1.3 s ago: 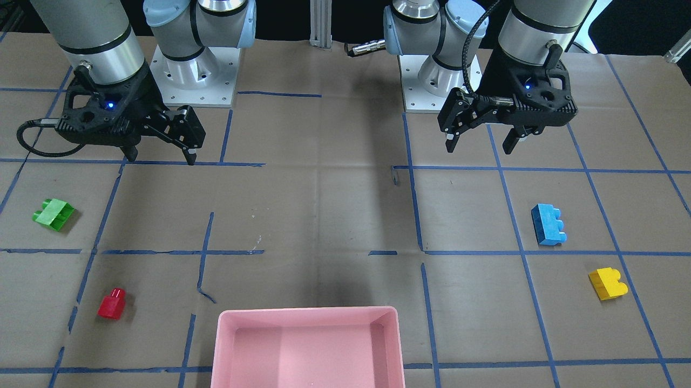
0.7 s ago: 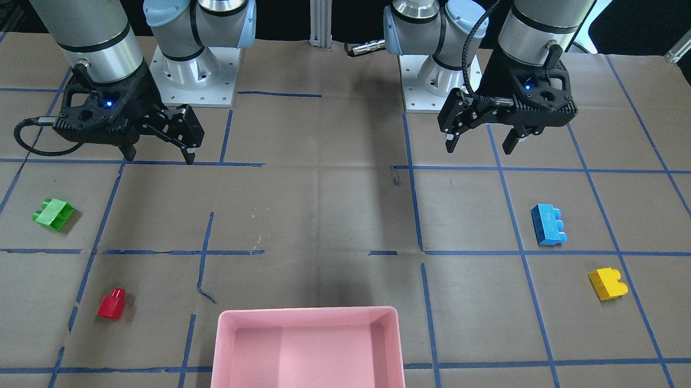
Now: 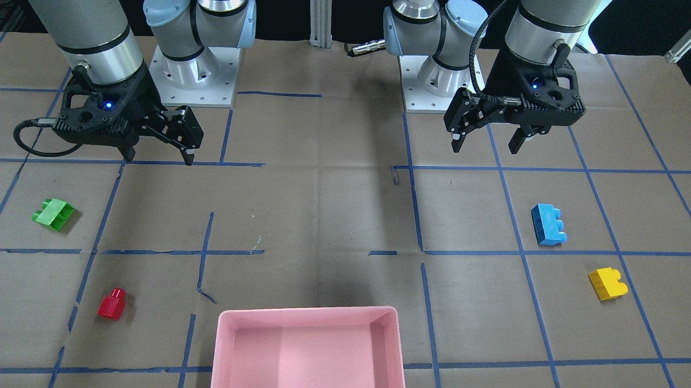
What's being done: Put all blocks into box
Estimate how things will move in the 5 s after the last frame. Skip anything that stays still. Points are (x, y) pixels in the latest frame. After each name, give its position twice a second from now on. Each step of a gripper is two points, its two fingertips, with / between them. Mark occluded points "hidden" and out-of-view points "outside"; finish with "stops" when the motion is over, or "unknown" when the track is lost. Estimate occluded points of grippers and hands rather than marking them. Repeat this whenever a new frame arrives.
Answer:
robot's left gripper: (511, 152)/(459, 151) (573, 158)/(521, 154) (625, 156)/(577, 149) (628, 170)/(584, 162) (619, 204)/(580, 201) (600, 227)/(566, 229) (575, 230)/(542, 232) (563, 234)/(530, 231) (564, 233)/(530, 229) (564, 232)/(531, 228) (559, 234)/(537, 231)
robot's right gripper: (190, 163)/(136, 159) (190, 164)/(136, 160) (143, 165)/(86, 165) (43, 154)/outside (57, 164)/(9, 156) (75, 184)/(31, 178) (58, 196)/(18, 190) (56, 211)/(16, 204) (61, 214)/(22, 207) (67, 215)/(29, 209) (69, 215)/(32, 209)

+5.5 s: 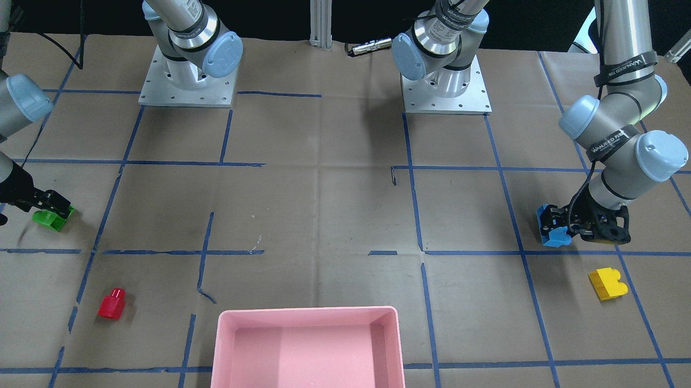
green block: (53, 216) (53, 216) (51, 216) (43, 217) (36, 218) (27, 222) (14, 231) (57, 245) (135, 260) (227, 301) (289, 344)
blue block: (554, 225) (595, 227) (594, 241) (505, 280) (417, 318) (357, 348) (356, 359) (358, 367) stops
robot's left gripper: (566, 235)/(544, 233) (621, 232)/(594, 229) (619, 260)/(587, 258) (527, 311)/(491, 315) (408, 332)/(372, 340) (377, 362)/(343, 371) (375, 380)/(342, 387) (395, 372)/(343, 384) (434, 316)/(374, 324) (530, 276)/(469, 277) (614, 263)/(559, 259)
robot's right gripper: (66, 215)/(31, 208) (67, 213)/(33, 207) (64, 214)/(29, 208) (64, 214)/(35, 209) (57, 216)/(33, 211) (38, 215)/(12, 211) (22, 225)/outside (89, 250)/(52, 256) (152, 255)/(116, 261) (260, 282)/(227, 289) (318, 338)/(285, 346)

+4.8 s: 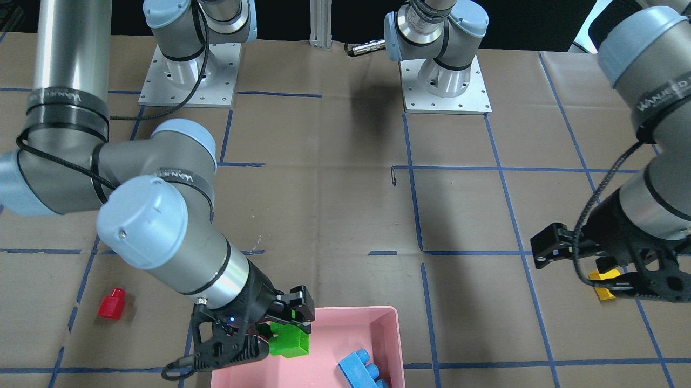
green block: (288, 337) (291, 357) (294, 377) stops
robot's left gripper: (592, 268)/(535, 264) (644, 252)/(595, 249) (667, 249)/(626, 251) (660, 262)/(623, 266) (651, 278)/(616, 282) (641, 287)/(608, 293) (625, 283)/(594, 288) (621, 281)/(592, 286) (619, 282)/(595, 286) (622, 283)/(600, 286) (655, 275)/(630, 278)
robot's right gripper: (306, 324)/(273, 331) (328, 347)/(291, 355) (331, 350)/(281, 361) (264, 331)/(207, 346) (152, 290)/(89, 303) (97, 276)/(46, 277) (118, 276)/(74, 275) (124, 285)/(82, 284) (124, 297)/(81, 296) (128, 306)/(84, 305) (128, 307)/(89, 307)

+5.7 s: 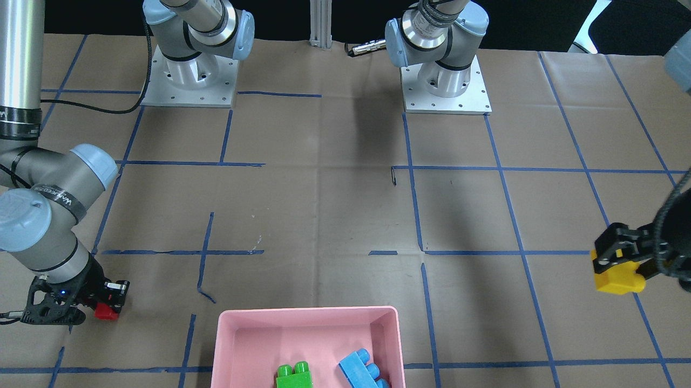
green block: (294, 377) (294, 377) (294, 377) (291, 378) (286, 378) (286, 378) (286, 378) (285, 379) (281, 379) (278, 380) (275, 380)
yellow block: (618, 273) (501, 316) (384, 359) (338, 374) (327, 376) (333, 378) (335, 378) stops
red block: (108, 305) (95, 279) (82, 252) (95, 246) (122, 249) (210, 285) (271, 327) (304, 355) (307, 348) (311, 342) (313, 337)
robot's left gripper: (635, 276)/(598, 270) (494, 310)/(454, 301) (381, 350)/(346, 343) (365, 376)/(329, 370) (400, 364)/(346, 355) (489, 289)/(430, 281) (496, 194)/(442, 186) (493, 156)/(440, 148) (497, 150)/(444, 140) stops
robot's right gripper: (118, 308)/(102, 308) (104, 307)/(86, 306) (95, 264)/(76, 264) (104, 237)/(85, 238) (141, 251)/(121, 253) (224, 283)/(205, 286) (300, 334)/(281, 336) (318, 364)/(294, 368) (322, 355)/(268, 364) (260, 268)/(206, 281) (233, 156)/(180, 166)

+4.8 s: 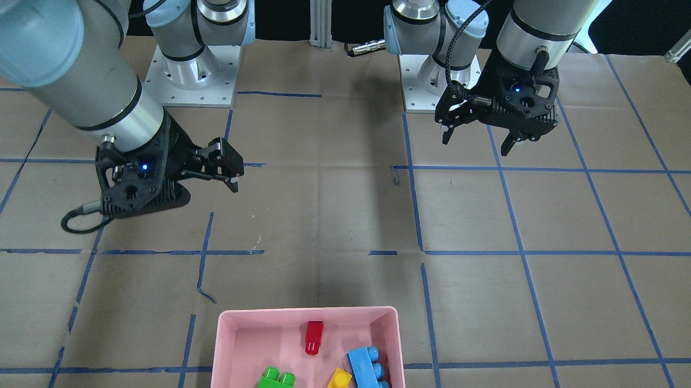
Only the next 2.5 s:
robot's right gripper: (236, 190)/(181, 202) (235, 124)/(184, 134) (214, 127)/(161, 132) stops

